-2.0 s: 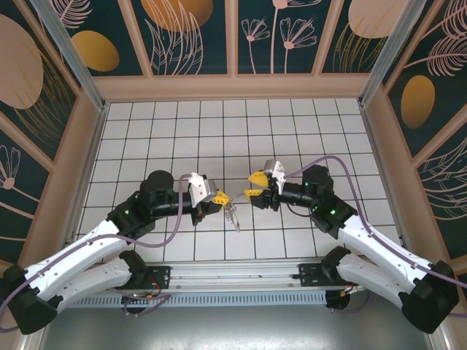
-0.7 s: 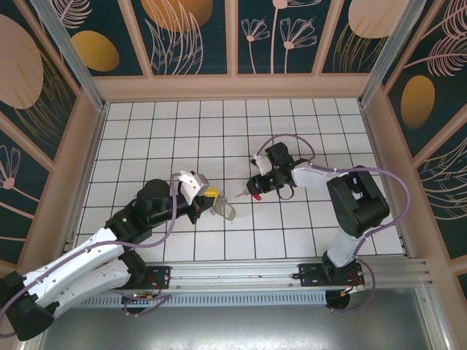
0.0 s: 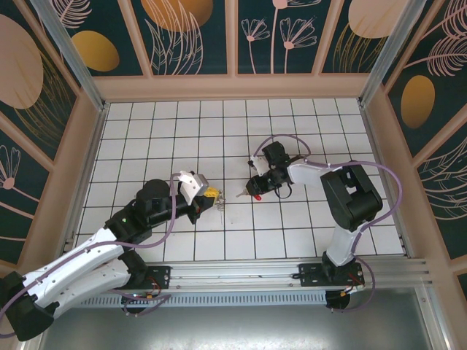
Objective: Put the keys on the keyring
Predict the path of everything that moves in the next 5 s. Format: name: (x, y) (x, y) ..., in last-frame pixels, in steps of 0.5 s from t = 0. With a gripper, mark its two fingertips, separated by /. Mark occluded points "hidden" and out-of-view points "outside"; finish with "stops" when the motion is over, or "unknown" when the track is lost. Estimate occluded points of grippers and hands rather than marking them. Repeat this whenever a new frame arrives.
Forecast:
metal keyring holder with rings: (221, 205) (224, 207) (222, 206) (223, 206) (224, 207) (221, 207) (225, 215) (227, 217) stops
key with red tag: (249, 195) (249, 195) (249, 195) (250, 197) (251, 198) (245, 190) (242, 195) (239, 202) (236, 207) stops
robot's left gripper: (218, 193)/(218, 193) (218, 192)/(218, 192) (218, 193)/(218, 193) (218, 193)/(218, 193) (218, 193)/(218, 193) (217, 194)/(217, 194) (222, 201)/(222, 201) (224, 202)/(224, 202) stops
robot's right gripper: (249, 191)/(254, 189) (248, 191)/(252, 189) (248, 192)/(252, 190) (248, 191)/(250, 190) (248, 189)/(248, 189) (242, 184)/(242, 184) (243, 189)/(243, 189) (239, 197)/(239, 197) (235, 202)/(235, 202) stops

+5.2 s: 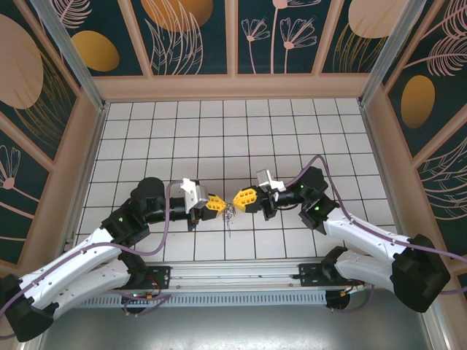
robot's left gripper: (225, 205)/(225, 205) (225, 205)/(225, 205) (225, 205)/(225, 205) (225, 206)/(225, 206) (225, 205)/(225, 205) (226, 204)/(226, 204) (226, 204)/(226, 204) (225, 202)/(225, 202) (226, 197)/(226, 197) (226, 195)/(226, 195) (226, 194)/(226, 194)

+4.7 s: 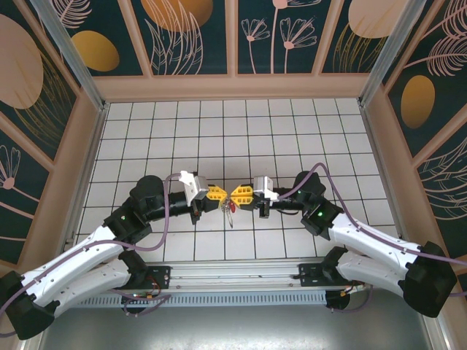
robot's left gripper: (226, 194)/(226, 194) (227, 193)/(227, 193) (227, 196)/(227, 196) (228, 197)/(228, 197) (228, 198)/(228, 198) (229, 198)/(229, 198) (227, 184)/(229, 190) (226, 191)/(229, 198) (224, 192)/(227, 200) (223, 193)/(226, 201) (225, 197)/(225, 197)
robot's right gripper: (231, 198)/(232, 196) (235, 204)/(236, 195) (239, 205)/(238, 194) (237, 208)/(235, 197) (234, 205)/(232, 194) (230, 201)/(230, 199) (225, 187)/(225, 187) (229, 195)/(229, 195) stops

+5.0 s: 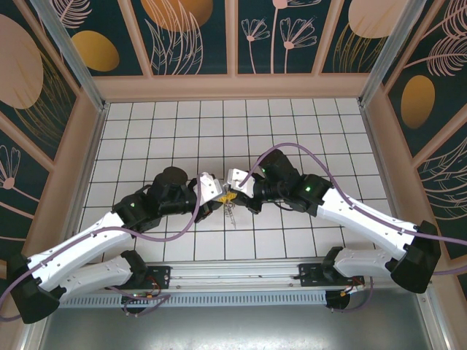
robot's right gripper: (228, 197)/(228, 197) (229, 200)/(230, 194) (233, 197)/(233, 196) (232, 197)/(232, 197) (233, 205)/(234, 198) (240, 199)/(242, 193) (235, 203)/(235, 196) (234, 201)/(234, 201) (231, 192)/(231, 192) (230, 197)/(230, 197) (229, 200)/(230, 195)

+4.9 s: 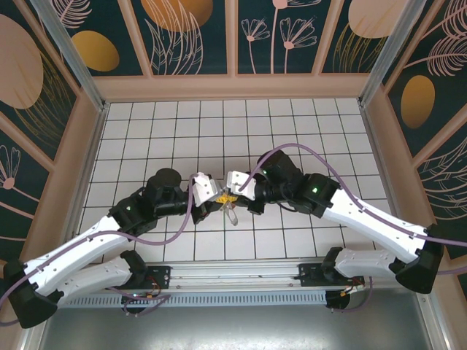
robot's right gripper: (230, 198)/(230, 197) (228, 207)/(228, 201) (230, 196)/(230, 196) (230, 192)/(230, 192) (231, 196)/(231, 196) (232, 197)/(232, 197) (234, 199)/(235, 191) (233, 195)/(233, 195) (230, 197)/(230, 197) (228, 199)/(228, 198) (240, 200)/(241, 188)

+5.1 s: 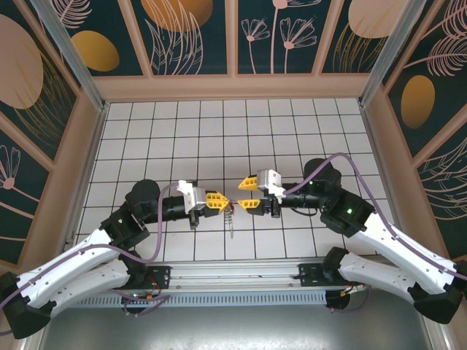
metal keyring holder with rings: (230, 219) (231, 218) (232, 216) (233, 214) (233, 211) (234, 210) (234, 211) (233, 210) stops
robot's left gripper: (228, 201)/(228, 201) (229, 201)/(229, 201) (230, 201)/(230, 201) (234, 186)/(236, 196) (233, 187)/(235, 195) (233, 190)/(234, 196) (234, 195)/(234, 195) (233, 193)/(233, 193) stops
robot's right gripper: (238, 201)/(239, 188) (235, 204)/(235, 193) (233, 201)/(233, 200) (235, 193)/(235, 193) (237, 194)/(237, 194) (237, 196)/(237, 196) (238, 196)/(238, 196) (238, 197)/(239, 194) (237, 195)/(237, 194) (237, 195)/(237, 195) (235, 197)/(235, 197)

